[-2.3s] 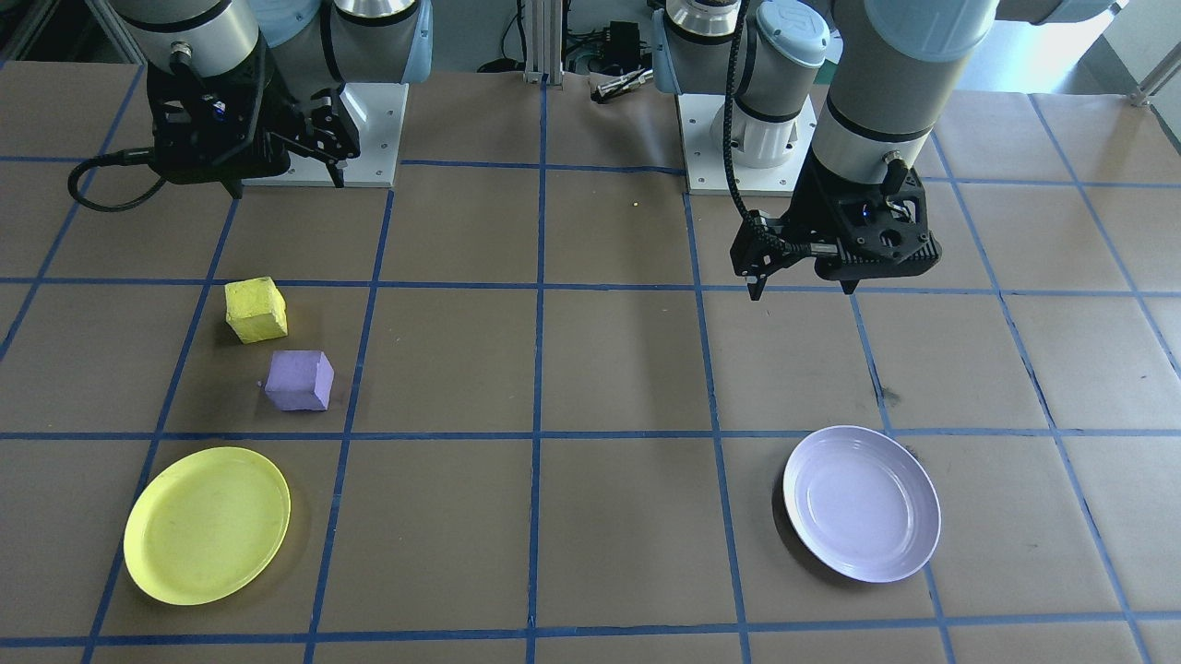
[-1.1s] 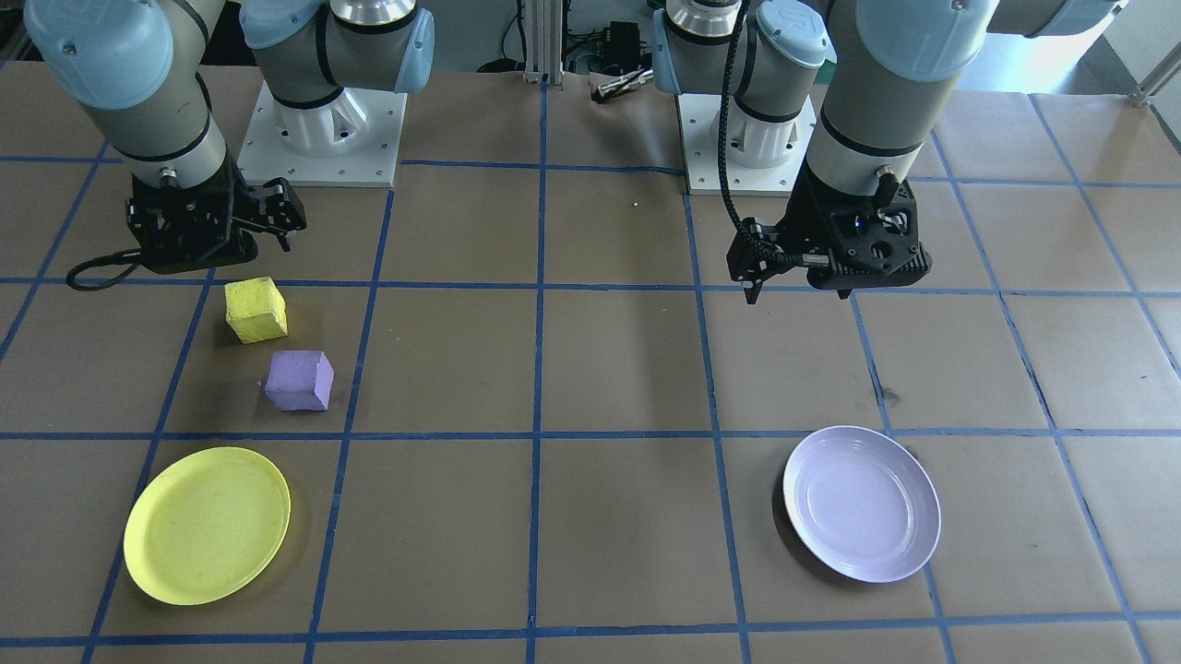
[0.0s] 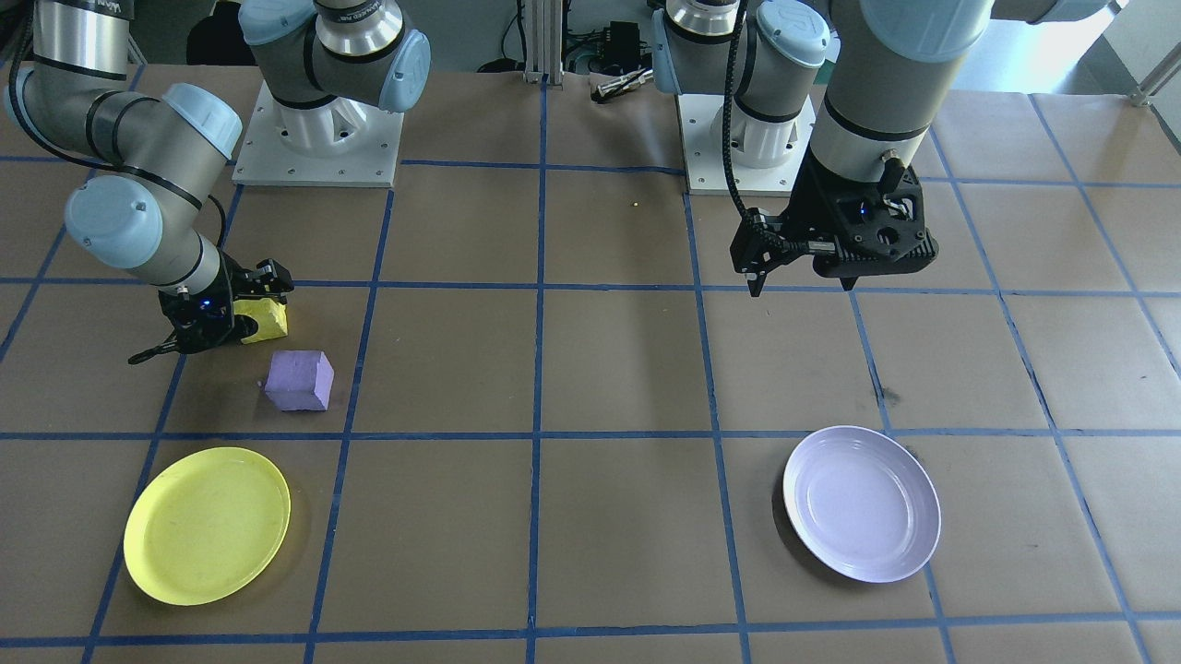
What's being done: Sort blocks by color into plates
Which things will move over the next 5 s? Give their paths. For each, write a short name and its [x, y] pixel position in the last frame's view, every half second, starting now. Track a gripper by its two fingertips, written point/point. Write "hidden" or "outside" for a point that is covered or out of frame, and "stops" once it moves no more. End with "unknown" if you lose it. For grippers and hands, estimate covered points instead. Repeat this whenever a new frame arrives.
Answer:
yellow block: [255, 308] [236, 375] [218, 442] [201, 502] stops
purple block: [299, 380] [299, 380] [299, 380] [299, 380] [299, 380] [299, 380] [299, 380] [299, 380] [299, 380] [335, 374] [451, 355]
left gripper: [236, 334]/[275, 299] [216, 404]/[256, 362] [195, 474]/[237, 426] [180, 532]/[224, 479] [212, 486]/[262, 435] [244, 440]/[301, 392] [270, 404]/[331, 358] [273, 402]/[328, 362] [276, 401]/[324, 365] [315, 392]/[357, 362] [431, 366]/[474, 345]

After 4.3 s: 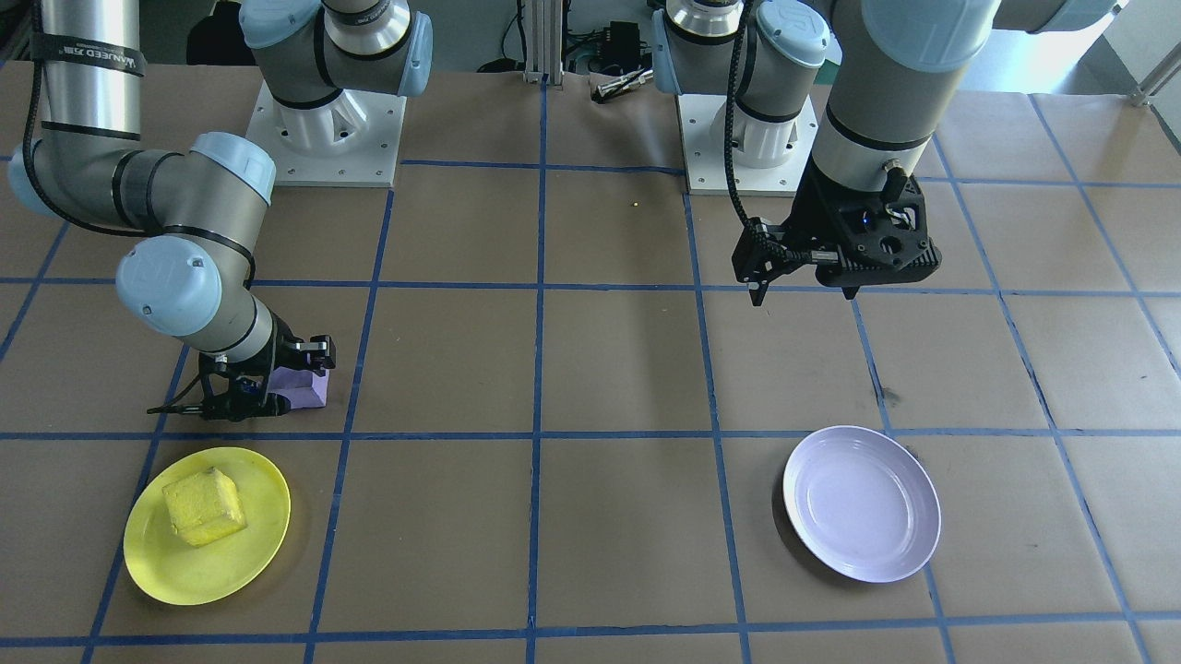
purple block: [299, 380] [415, 361] [532, 343] [602, 350] [620, 356] [630, 361] [640, 365] stops
left gripper: [279, 400]/[321, 367] [395, 374]/[437, 350] [511, 348]/[554, 333] [580, 351]/[626, 343] [477, 295]/[539, 293] [347, 229]/[428, 232] [217, 163]/[317, 172] [213, 159]/[315, 166] [215, 158]/[316, 162] stops
right gripper: [757, 306]/[851, 299] [756, 307]/[851, 301] [755, 308]/[851, 302] [769, 313]/[862, 306] [743, 304]/[834, 309] [710, 293]/[801, 313] [677, 283]/[767, 317] [657, 308]/[737, 346] [638, 335]/[707, 375] [620, 360]/[679, 402] [622, 360]/[672, 396]

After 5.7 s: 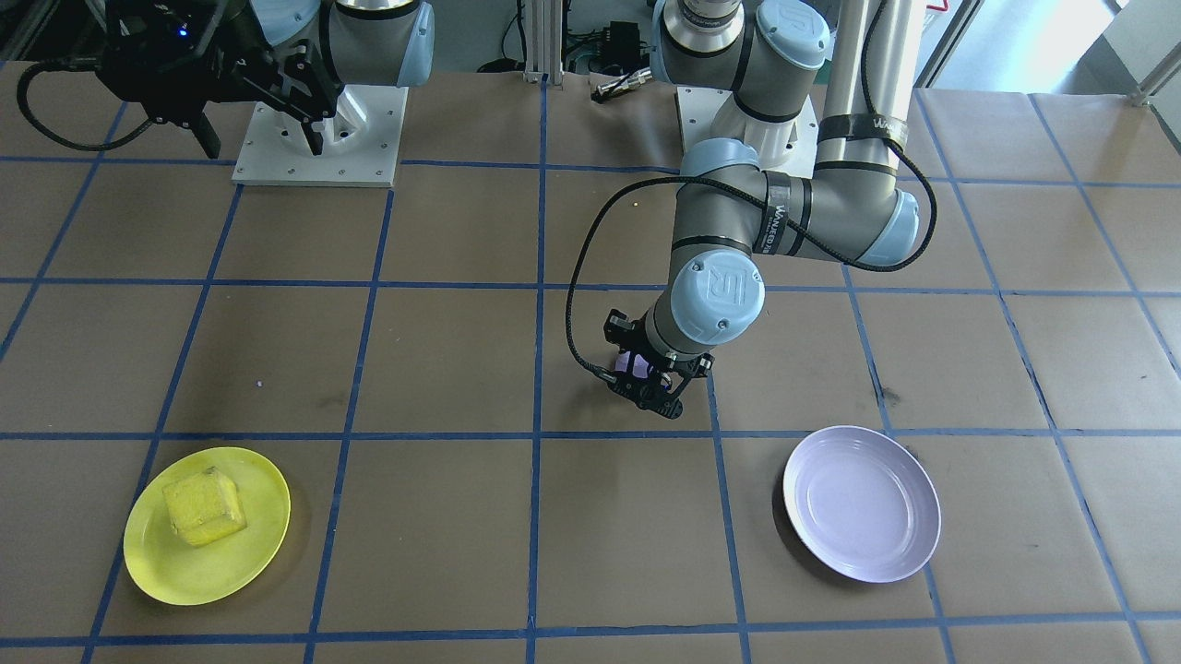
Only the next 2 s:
purple block: [640, 365] [747, 415] [854, 465] [873, 494] [873, 518]
right gripper: [624, 360]/[662, 387] [739, 405]/[764, 439] [855, 450]/[866, 491] [871, 465]/[897, 514] [866, 475]/[914, 531]

